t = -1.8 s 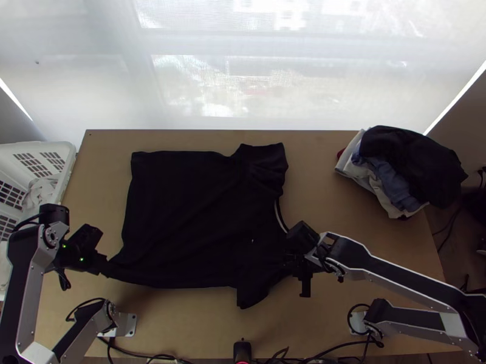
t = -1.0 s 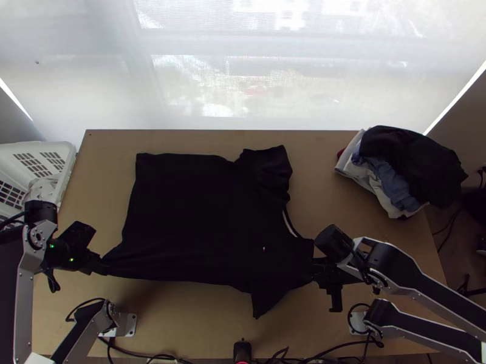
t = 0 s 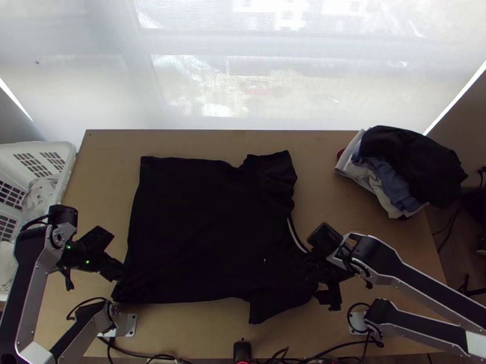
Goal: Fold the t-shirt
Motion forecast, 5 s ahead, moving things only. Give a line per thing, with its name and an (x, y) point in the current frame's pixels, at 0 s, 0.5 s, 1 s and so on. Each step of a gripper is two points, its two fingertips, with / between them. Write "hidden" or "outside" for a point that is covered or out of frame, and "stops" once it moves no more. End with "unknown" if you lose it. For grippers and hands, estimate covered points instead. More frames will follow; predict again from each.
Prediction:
black t-shirt: (217, 232) (217, 232) (217, 232) (217, 232) (217, 232) (217, 232) (217, 232) (217, 232) (217, 232) (216, 228) (215, 215)
robot's left gripper: (116, 266)/(127, 274) (114, 192)/(131, 194) (128, 159)/(145, 158) (136, 160)/(152, 159) (147, 161)/(152, 160) (152, 163)/(152, 163) (153, 163)/(153, 163) (153, 162)/(153, 162) (152, 160)/(152, 160) (141, 146)/(141, 146) (131, 131)/(131, 131)
robot's right gripper: (313, 296)/(309, 270) (296, 258)/(300, 228) (288, 232)/(295, 203) (285, 216)/(295, 188) (285, 189)/(297, 165) (280, 163)/(296, 147) (275, 163)/(289, 152) (278, 162)/(285, 157) (282, 151)/(282, 151) (284, 132)/(284, 132) (288, 116)/(288, 116)

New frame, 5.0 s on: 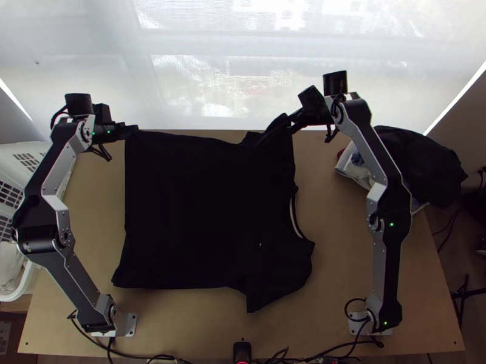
black t-shirt: (215, 215) (214, 217) (214, 221) (215, 228) (216, 235) (216, 237) stops
robot's left gripper: (131, 131)/(131, 131) (132, 139)/(132, 139) (135, 152)/(135, 152) (131, 171)/(131, 171) (128, 186)/(128, 186) (127, 198)/(127, 198) (129, 205)/(129, 205) (131, 216)/(132, 216) (130, 219)/(130, 219) (131, 220)/(131, 220) (128, 216)/(128, 216)
robot's right gripper: (287, 116)/(287, 116) (288, 123)/(288, 123) (290, 141)/(290, 141) (292, 163)/(292, 163) (297, 183)/(297, 183) (298, 203)/(298, 203) (299, 218)/(299, 218) (299, 230)/(299, 230) (298, 234)/(298, 234) (296, 235)/(296, 235) (292, 232)/(292, 232)

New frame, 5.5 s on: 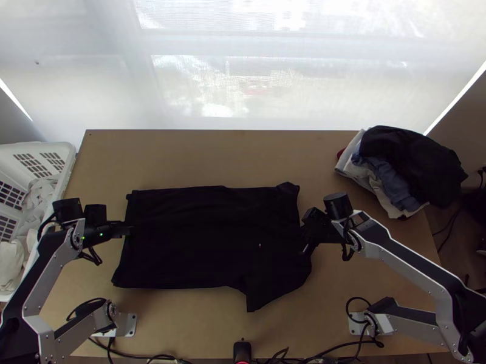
black t-shirt: (216, 240) (216, 240) (216, 240) (216, 240) (216, 240) (216, 240) (216, 240) (216, 239) (215, 237) (215, 235) (213, 228)
robot's left gripper: (127, 225)/(127, 225) (123, 232)/(136, 232) (117, 247)/(138, 249) (111, 265)/(129, 272) (123, 277)/(124, 277) (124, 269)/(124, 269) (125, 263)/(125, 263) (125, 262)/(125, 262) (125, 262)/(125, 262) (123, 259)/(123, 259) (120, 254)/(120, 254)
robot's right gripper: (293, 232)/(293, 232) (290, 236)/(297, 225) (286, 235)/(300, 213) (285, 233)/(299, 211) (278, 247)/(289, 221) (265, 295)/(262, 263) (257, 315)/(249, 286) (254, 314)/(247, 295) (250, 303)/(250, 302) (254, 265)/(254, 265) (266, 226)/(266, 226)

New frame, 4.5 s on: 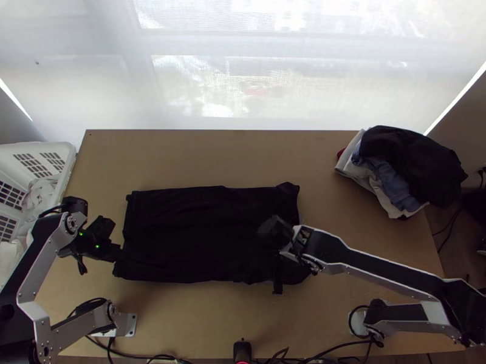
black t-shirt: (215, 235) (213, 228) (213, 223) (216, 219) (218, 215) (221, 212) stops
robot's left gripper: (123, 259)/(123, 259) (120, 254)/(120, 254) (118, 234)/(118, 234) (126, 208)/(126, 208) (131, 190)/(131, 190) (129, 189)/(129, 189) (130, 191)/(130, 191) (135, 193)/(135, 193) (134, 196)/(134, 196) (132, 197)/(133, 197) (118, 199)/(139, 199)
robot's right gripper: (254, 265)/(254, 265) (266, 226)/(266, 226) (275, 212)/(275, 211) (276, 197)/(276, 197) (276, 181)/(276, 181) (276, 174)/(276, 174) (274, 177)/(274, 176) (270, 173)/(270, 173) (269, 170)/(269, 170) (271, 171)/(273, 166) (268, 167)/(281, 146)

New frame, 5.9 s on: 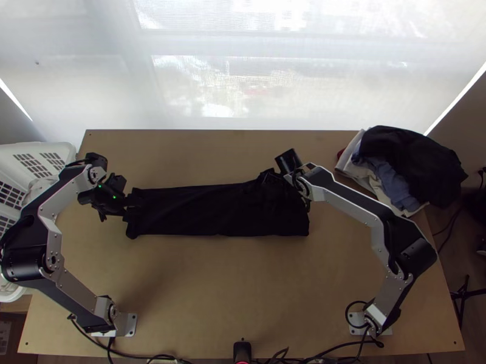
black t-shirt: (222, 209) (226, 207) (230, 205) (235, 202) (252, 202) (257, 203) (258, 204) stops
robot's left gripper: (128, 216)/(145, 216) (142, 217)/(143, 216) (149, 193)/(150, 192) (181, 175)/(182, 175) (220, 172)/(221, 173) (247, 185)/(248, 186) (262, 189)/(262, 190) (275, 191)/(276, 192) (277, 196)/(288, 201) (233, 177)/(247, 180) (216, 197)/(230, 200)
robot's right gripper: (262, 208)/(272, 186) (263, 213)/(273, 191) (263, 216)/(273, 194) (265, 217)/(274, 196) (274, 200)/(287, 177) (302, 196)/(319, 172) (309, 200)/(327, 178) (311, 204)/(329, 182) (311, 208)/(329, 186) (294, 198)/(309, 174) (260, 205)/(272, 182)

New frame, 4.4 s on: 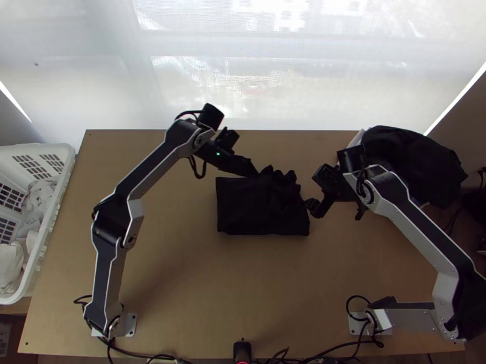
black t-shirt: (262, 204) (262, 204) (262, 204) (262, 204) (262, 204) (262, 204) (262, 203) (272, 199) (292, 190) (337, 161) (417, 132)
robot's left gripper: (246, 176)/(261, 179) (216, 195)/(230, 197) (215, 203)/(229, 206) (215, 200)/(230, 203) (217, 203)/(233, 205) (218, 205)/(234, 207) (219, 206)/(234, 209) (218, 207)/(234, 212) (203, 203)/(221, 213) (181, 210)/(199, 219) (168, 224)/(187, 232)
robot's right gripper: (302, 203)/(318, 181) (258, 200)/(270, 176) (285, 222)/(298, 199) (282, 218)/(296, 193) (259, 237)/(263, 209) (256, 232)/(260, 207) (258, 228)/(261, 207) (266, 214)/(266, 212) (283, 190)/(284, 188) (329, 147)/(331, 145) (432, 113)/(436, 112)

